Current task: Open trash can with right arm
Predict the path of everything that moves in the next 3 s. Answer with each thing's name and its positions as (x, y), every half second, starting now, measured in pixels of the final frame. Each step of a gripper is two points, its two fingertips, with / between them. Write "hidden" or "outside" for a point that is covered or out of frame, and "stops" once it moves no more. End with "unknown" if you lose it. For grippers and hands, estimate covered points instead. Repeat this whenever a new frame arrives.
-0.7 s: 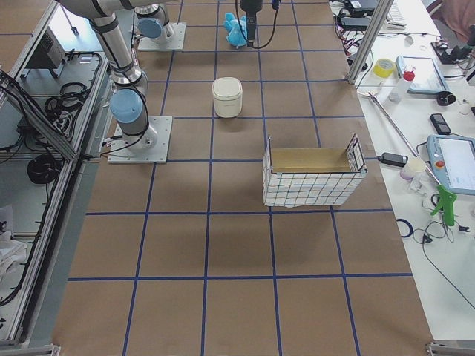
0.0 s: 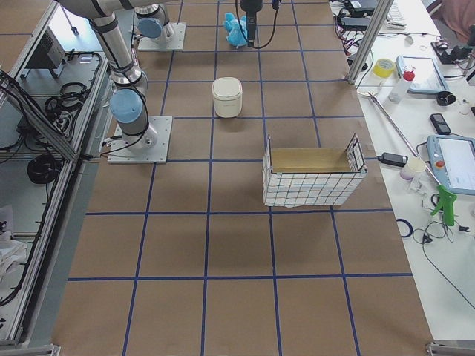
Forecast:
cream trash can lid: (227, 86) (227, 86) (227, 86) (227, 86) (227, 84) (227, 78) (226, 73)
black robot gripper: (250, 47)/(252, 47) (245, 55)/(247, 55) (241, 62)/(242, 62) (233, 76)/(234, 76) (228, 83)/(229, 83) (232, 71)/(233, 71) (235, 62)/(236, 62)

